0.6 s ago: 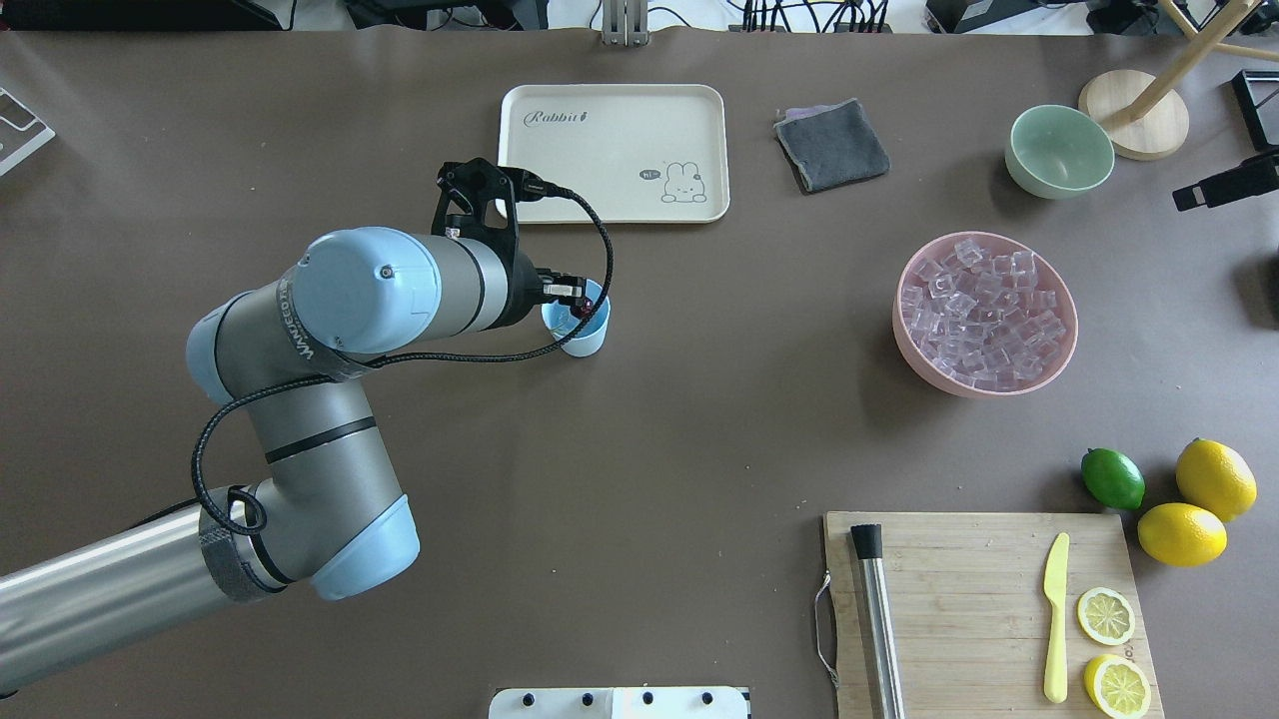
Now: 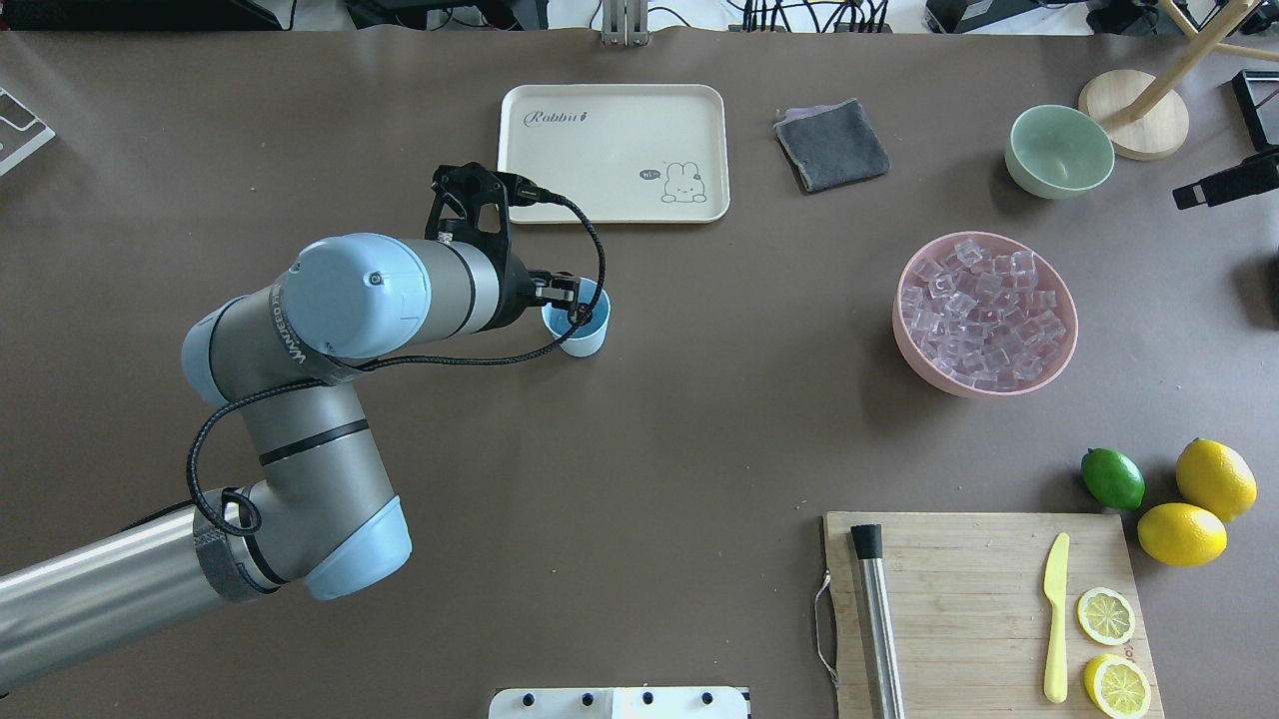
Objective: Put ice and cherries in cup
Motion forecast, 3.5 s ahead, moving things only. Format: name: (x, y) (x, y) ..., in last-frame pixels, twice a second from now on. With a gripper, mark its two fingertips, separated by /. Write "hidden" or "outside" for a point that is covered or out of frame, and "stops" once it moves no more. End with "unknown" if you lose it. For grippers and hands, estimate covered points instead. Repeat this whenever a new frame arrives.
robot's left gripper: (533, 277)/(564, 283) (456, 230)/(530, 245) (240, 144)/(314, 153) outside/(42, 89) outside outside outside outside
robot's right gripper: (1181, 199)/(1242, 175) (1179, 197)/(1240, 173) (1188, 190)/(1251, 167) (1181, 168)/(1248, 145) (1192, 145)/(1262, 119) (1201, 148)/(1273, 121) stops

